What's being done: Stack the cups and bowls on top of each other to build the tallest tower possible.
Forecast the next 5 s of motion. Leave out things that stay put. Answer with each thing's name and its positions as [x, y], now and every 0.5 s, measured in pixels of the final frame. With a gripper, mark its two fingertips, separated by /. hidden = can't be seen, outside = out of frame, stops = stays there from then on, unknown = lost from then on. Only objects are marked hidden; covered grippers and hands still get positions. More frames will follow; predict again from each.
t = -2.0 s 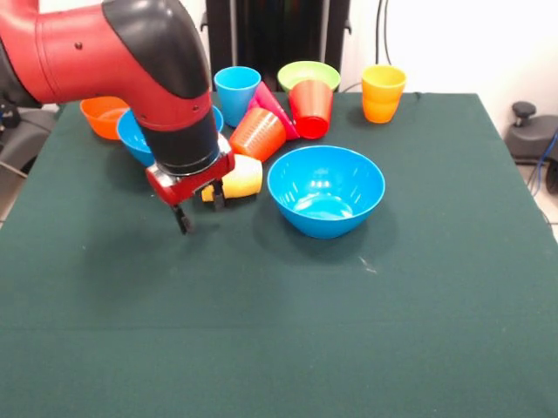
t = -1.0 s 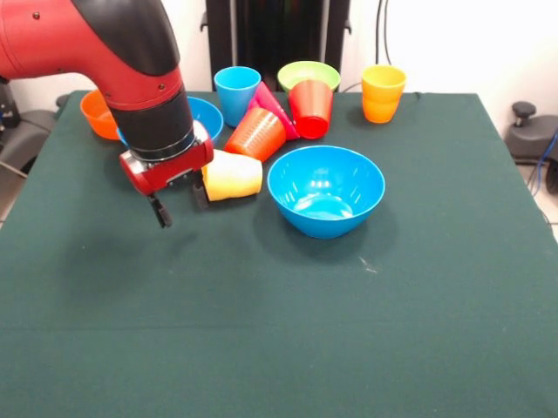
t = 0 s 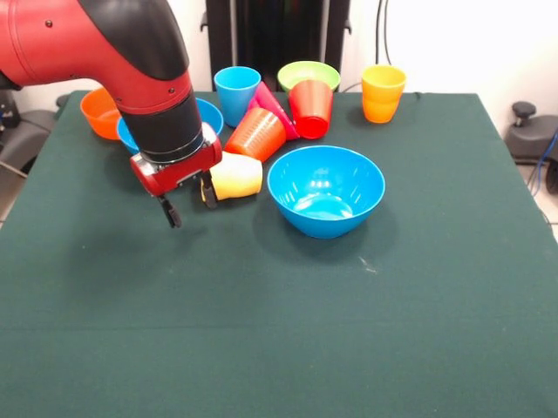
gripper: [212, 208]/[186, 222] [210, 207]/[184, 222] [203, 203]/[176, 218] [206, 202]/[178, 217] [222, 204]/[195, 219] [221, 203]/[195, 218] [223, 203]/[198, 218] [235, 205]/[210, 220] [236, 206]/[212, 221] [231, 208]/[207, 222] [213, 207]/[188, 220]

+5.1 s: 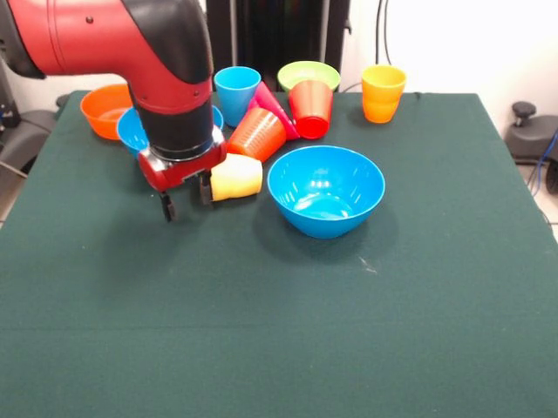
gripper: [206, 205]/[181, 217] [190, 193]/[163, 205] [192, 178]/[164, 190] [202, 171]/[175, 183] [205, 170]/[179, 182] [206, 167]/[180, 179] [202, 154]/[175, 166] [190, 146]/[163, 158] [199, 142]/[172, 154] [220, 151]/[194, 164] [233, 150]/[208, 164]

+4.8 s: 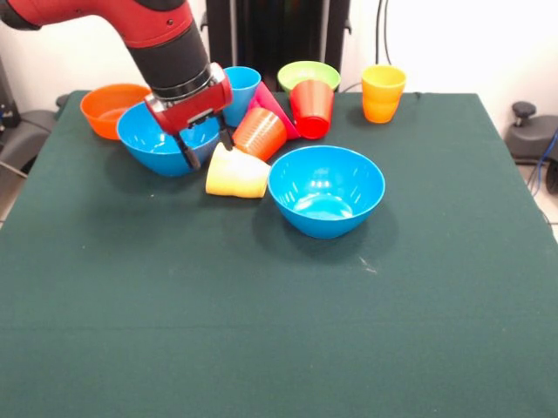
pale yellow cup: [235, 173] [235, 173] [235, 173] [235, 172] [234, 170] [232, 169] [229, 167] stops
gripper: [230, 151]/[204, 165] [235, 149]/[210, 164] [244, 150]/[219, 164] [253, 150]/[229, 165] [250, 151]/[226, 166] [242, 154]/[217, 167] [241, 153]/[217, 166] [238, 151]/[213, 164] [227, 147]/[201, 159] [211, 139]/[186, 150] [192, 138]/[165, 148]

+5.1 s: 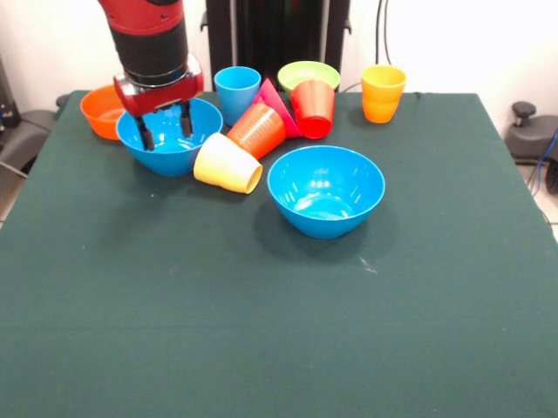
gripper: [188, 138]/[160, 148] [158, 129]/[130, 138] [140, 117]/[111, 126] [122, 118]/[93, 127] [113, 122]/[83, 133] [109, 122]/[79, 133] [119, 124]/[90, 136] [119, 124]/[89, 136] [121, 125]/[91, 138] [121, 126]/[92, 138] [114, 105]/[84, 117]

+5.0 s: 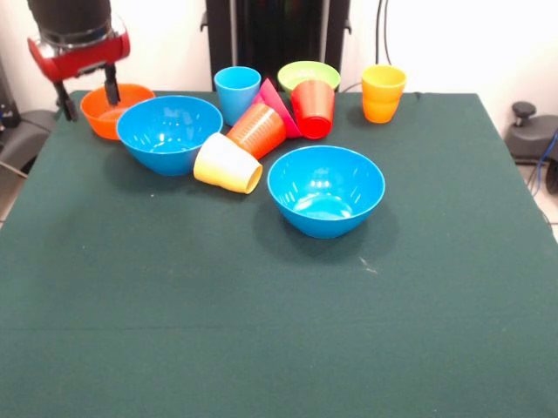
gripper: [114, 102]/[84, 113] [123, 45]/[92, 55] [174, 43]/[145, 52] [244, 56]/[219, 65] [289, 51]/[264, 59] [323, 46]/[297, 52] [357, 44]/[333, 49] [387, 48]/[364, 52] [385, 56]/[361, 61] [381, 66]/[357, 71] [382, 73]/[359, 79]

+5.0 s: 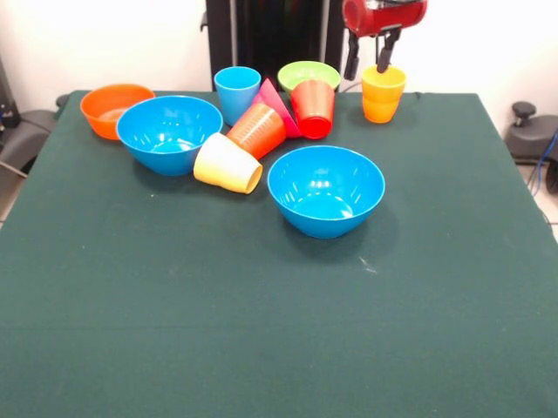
gripper: [381, 72]/[358, 78] [382, 74]/[359, 80] [377, 79]/[355, 85] [376, 82]/[354, 88] [378, 84]/[357, 91] [387, 82]/[366, 89] [396, 76]/[376, 83] [392, 74]/[372, 81] [382, 73]/[362, 79] [377, 75]/[357, 81] [389, 87]/[369, 93]

